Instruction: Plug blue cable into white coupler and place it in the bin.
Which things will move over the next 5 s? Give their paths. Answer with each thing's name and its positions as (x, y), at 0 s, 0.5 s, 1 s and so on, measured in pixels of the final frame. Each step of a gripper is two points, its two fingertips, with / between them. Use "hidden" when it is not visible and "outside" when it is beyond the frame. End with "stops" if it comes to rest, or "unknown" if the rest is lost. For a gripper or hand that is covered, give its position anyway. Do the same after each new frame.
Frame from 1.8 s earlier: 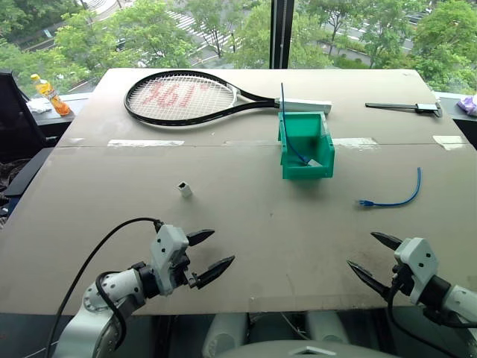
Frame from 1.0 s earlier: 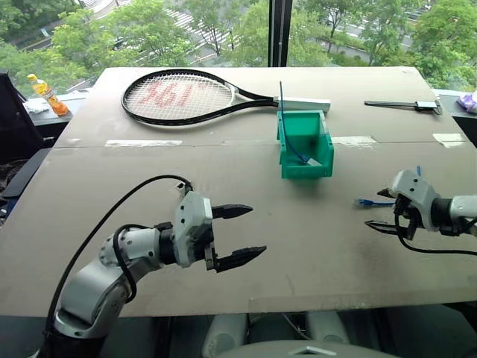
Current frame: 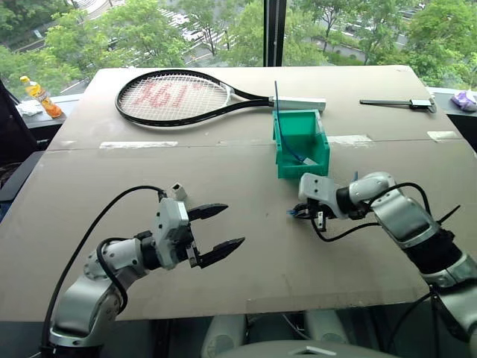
blue cable: (332, 207) (321, 206) (319, 206) (319, 208) (343, 175) (353, 145) (349, 139) (345, 135) (341, 135) (338, 137) (342, 138)
left gripper: (228, 206)/(245, 238) (234, 201)/(247, 233) (260, 193)/(268, 225) (276, 206)/(279, 220) (296, 186)/(297, 193) (303, 159)/(305, 167) (300, 152)/(302, 161) (286, 149)/(292, 166) (210, 156)/(227, 174) (167, 174)/(188, 187) (189, 187)/(202, 195)
right gripper: (293, 210)/(293, 216) (290, 200)/(288, 229) (337, 207)/(320, 241) (362, 214)/(338, 247) (353, 210)/(327, 230) (321, 172)/(310, 178) (304, 148)/(301, 151) (301, 148)/(298, 151) (298, 152)/(295, 155) (296, 155)/(294, 158) (300, 157)/(298, 160)

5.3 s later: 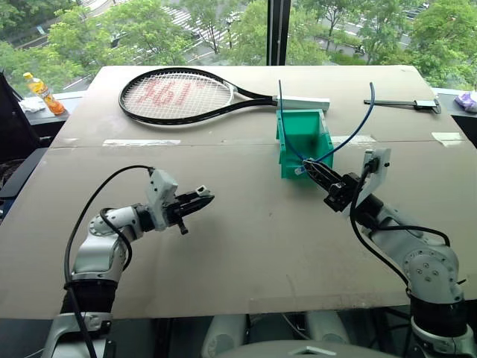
blue cable: (347, 138) (307, 131) (266, 142) (247, 166) (241, 175) (240, 175) (238, 145) (238, 93) (274, 71) (333, 94) (321, 117)
white coupler: (203, 193) (251, 203) (273, 210) (274, 210) (274, 211) (274, 212) (276, 189) (279, 150) (294, 131) (311, 149) (312, 151)
left gripper: (209, 192)/(215, 197) (257, 201)/(260, 208) (278, 209)/(281, 216) (278, 210)/(281, 216) (277, 210)/(280, 216) (277, 211)/(280, 217) (280, 188)/(283, 194) (284, 150)/(287, 156) (300, 128)/(304, 132) (315, 131)/(319, 136) (244, 133)/(262, 152)
right gripper: (305, 159)/(303, 163) (293, 172)/(291, 178) (277, 186)/(275, 193) (270, 197)/(270, 204) (271, 199)/(271, 207) (269, 200)/(270, 208) (290, 189)/(285, 202) (327, 170)/(311, 191) (374, 170)/(343, 191) (399, 172)/(361, 189) (385, 174)/(354, 194)

